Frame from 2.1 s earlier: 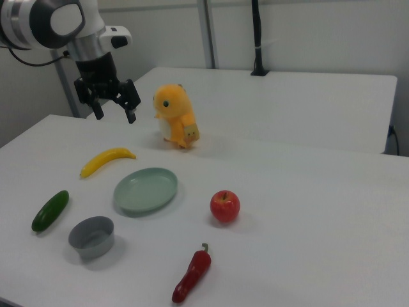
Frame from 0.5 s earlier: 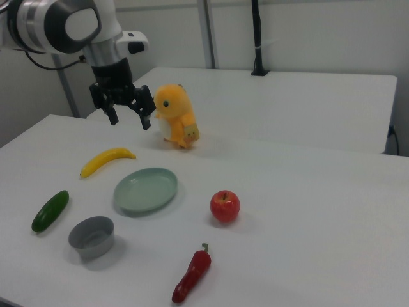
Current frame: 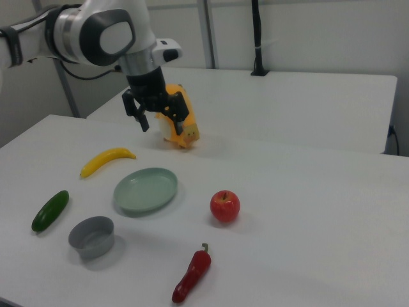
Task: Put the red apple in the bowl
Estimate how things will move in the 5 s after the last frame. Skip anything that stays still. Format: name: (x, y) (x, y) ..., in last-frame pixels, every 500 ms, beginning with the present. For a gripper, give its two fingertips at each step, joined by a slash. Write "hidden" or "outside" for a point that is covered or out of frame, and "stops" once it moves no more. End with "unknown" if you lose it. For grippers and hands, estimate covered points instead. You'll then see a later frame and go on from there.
red apple: (225, 207) (225, 207) (225, 207) (225, 207) (225, 207) (225, 207) (225, 207) (226, 207) (221, 196) (203, 186) (164, 178)
gripper: (179, 133)/(148, 130) (208, 147)/(176, 145) (229, 161)/(197, 159) (235, 178)/(204, 176) (239, 192)/(208, 189) (239, 203)/(209, 200) (240, 209)/(212, 207) (239, 209)/(213, 208) (239, 204)/(213, 204) (223, 180)/(196, 180) (189, 161)/(160, 162)

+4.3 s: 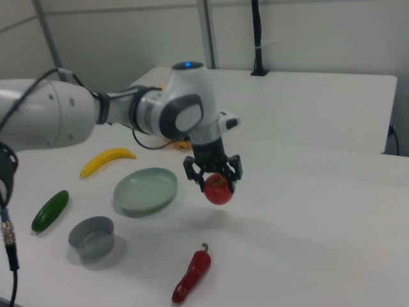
red apple: (219, 189) (180, 181) (141, 174) (106, 171) (97, 194) (90, 215) (89, 225) (88, 232) (88, 235) (90, 233) (92, 231)
gripper: (233, 191)/(207, 191) (204, 169)/(176, 169) (163, 157)/(133, 157) (120, 172)/(90, 173) (106, 198)/(77, 197) (104, 217)/(79, 215) (102, 228)/(78, 224) (102, 231)/(79, 227) (104, 227)/(77, 223) (106, 196)/(79, 191) (114, 144)/(87, 138)

